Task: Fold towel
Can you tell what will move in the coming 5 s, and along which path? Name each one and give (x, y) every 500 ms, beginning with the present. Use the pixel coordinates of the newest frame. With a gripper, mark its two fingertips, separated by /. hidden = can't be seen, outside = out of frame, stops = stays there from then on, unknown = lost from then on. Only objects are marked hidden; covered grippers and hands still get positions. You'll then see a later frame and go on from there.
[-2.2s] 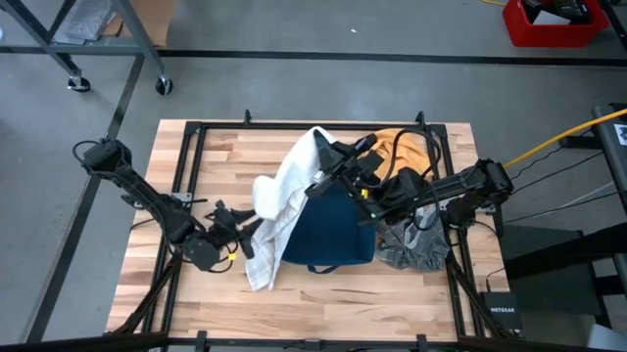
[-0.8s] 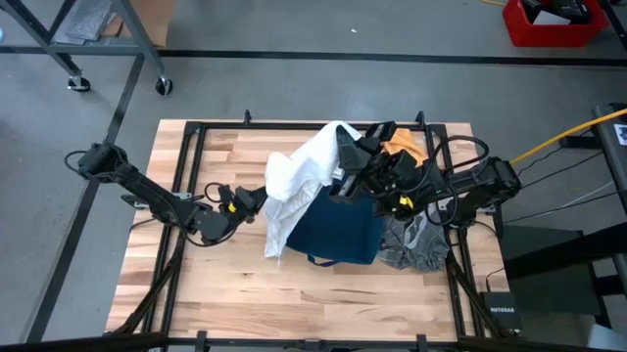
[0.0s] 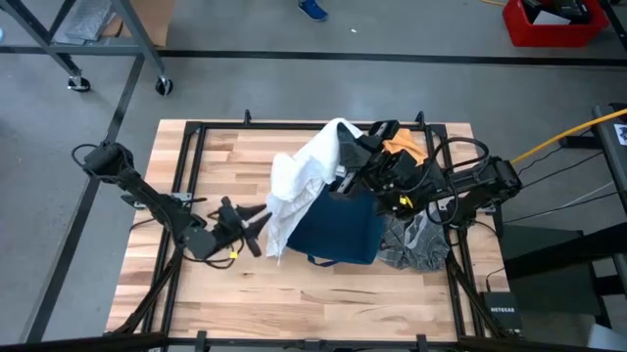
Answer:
robot's left gripper: (268, 207)/(273, 215) (294, 209)/(298, 217) (297, 194)/(302, 201) (280, 197)/(284, 201) (270, 191)/(274, 195) (274, 185)/(278, 188) (275, 190)/(280, 194) (280, 187)/(292, 201) (296, 215)/(303, 231) (300, 206)/(306, 221) (288, 185)/(297, 197)

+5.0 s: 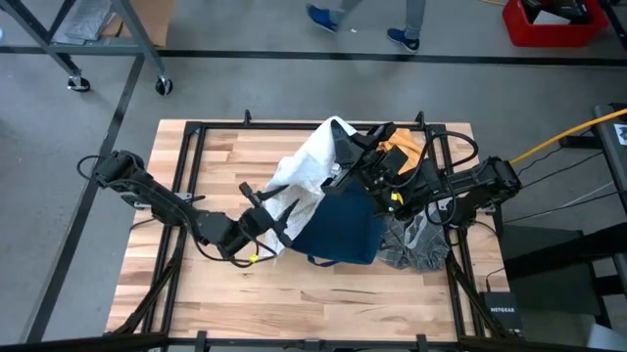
white towel: (301, 183) (301, 182) (301, 180) (304, 178) (307, 176) (310, 174) (317, 170) (322, 167) (324, 166) (324, 167) (320, 173)
robot's left gripper: (288, 186)/(298, 198) (273, 174)/(283, 184) (270, 165)/(281, 174) (270, 165)/(281, 174) (272, 172)/(279, 177) (273, 172)/(279, 178) (273, 172)/(279, 178) (273, 172)/(279, 178) (275, 174)/(281, 180) (278, 172)/(284, 176) (276, 185)/(276, 186)
robot's right gripper: (333, 119)/(333, 119) (333, 119)/(333, 119) (334, 119)/(334, 119) (343, 117)/(343, 117) (348, 114)/(348, 114) (358, 109)/(358, 109) (372, 101)/(372, 101) (387, 98)/(387, 98) (388, 99)/(388, 99) (388, 100)/(388, 100) (376, 105)/(376, 105)

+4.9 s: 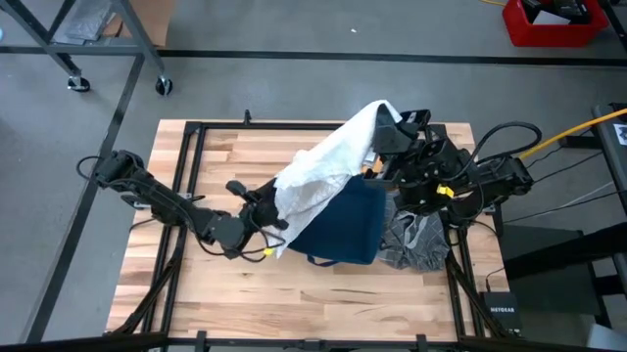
white towel: (322, 169) (304, 196) (285, 195) (264, 187) (253, 181) (261, 193) (251, 182) (254, 185) stops
robot's left gripper: (277, 181)/(277, 182) (255, 192)/(255, 192) (221, 166)/(221, 166) (191, 126)/(191, 126) (192, 123)/(192, 123) (204, 140)/(204, 140) (195, 121)/(195, 121) (195, 121)/(195, 121) (195, 121)/(195, 121) (198, 125)/(198, 125) (200, 126)/(200, 126)
robot's right gripper: (380, 104)/(380, 104) (337, 129)/(337, 129) (313, 154)/(313, 154) (298, 169)/(298, 169) (276, 174)/(276, 174) (275, 182)/(276, 180) (276, 202)/(279, 185) (300, 220)/(299, 205) (300, 246)/(299, 232) (281, 245)/(279, 234) (273, 243)/(273, 232)

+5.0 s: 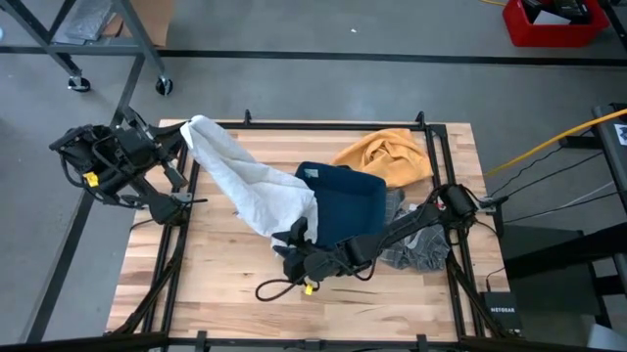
white towel: (257, 186) (255, 183) (253, 181) (254, 179) (259, 181) (258, 179) (253, 174) stops
robot's left gripper: (200, 126)/(200, 126) (200, 127)/(200, 127) (200, 126)/(200, 126) (203, 130)/(203, 130) (204, 131)/(204, 131) (198, 122)/(198, 122) (189, 106)/(189, 106) (183, 98)/(183, 98) stops
robot's right gripper: (273, 243)/(273, 232) (270, 230)/(271, 223) (283, 205)/(283, 204) (296, 176)/(296, 175) (300, 160)/(301, 156) (307, 152)/(311, 145) (303, 147)/(307, 139) (283, 180)/(287, 170) (278, 202)/(281, 190) (277, 221)/(278, 208) (276, 214)/(279, 202)

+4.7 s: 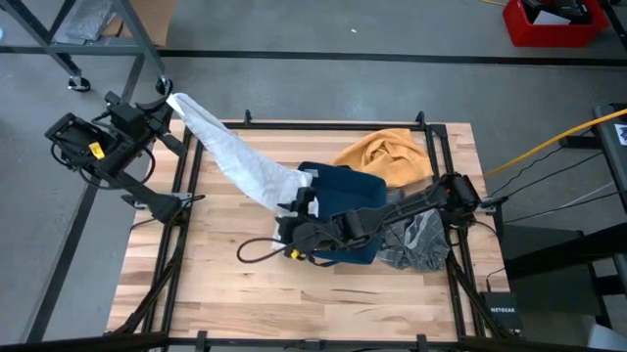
robot's right gripper: (276, 216)/(279, 203) (278, 206)/(283, 195) (278, 216)/(278, 215) (280, 231)/(280, 231) (293, 185)/(293, 185) (292, 181)/(296, 171) (290, 203)/(294, 188) (282, 206)/(287, 191) (278, 197)/(284, 181) (276, 195)/(282, 180) (279, 186)/(284, 176)

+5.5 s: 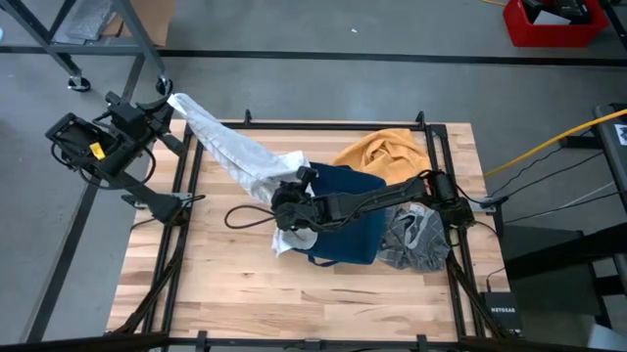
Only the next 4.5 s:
white towel: (254, 169) (250, 165) (241, 160) (211, 128) (192, 96) (193, 79) (212, 118) (233, 162) (244, 197) (247, 247)
robot's left gripper: (183, 97)/(183, 97) (180, 94)/(180, 94) (144, 60)/(144, 60) (99, 21)/(99, 21) outside outside (145, 59)/(145, 59) (194, 125)/(194, 125) (208, 217)/(208, 217) (201, 297)/(201, 297)
robot's right gripper: (282, 181)/(282, 180) (276, 158)/(276, 158) (275, 101)/(275, 101) (274, 51)/(274, 51) (289, 12)/(289, 12) outside (281, 51)/(281, 51) (278, 124)/(278, 124) (287, 196)/(287, 196) (313, 262)/(313, 262)

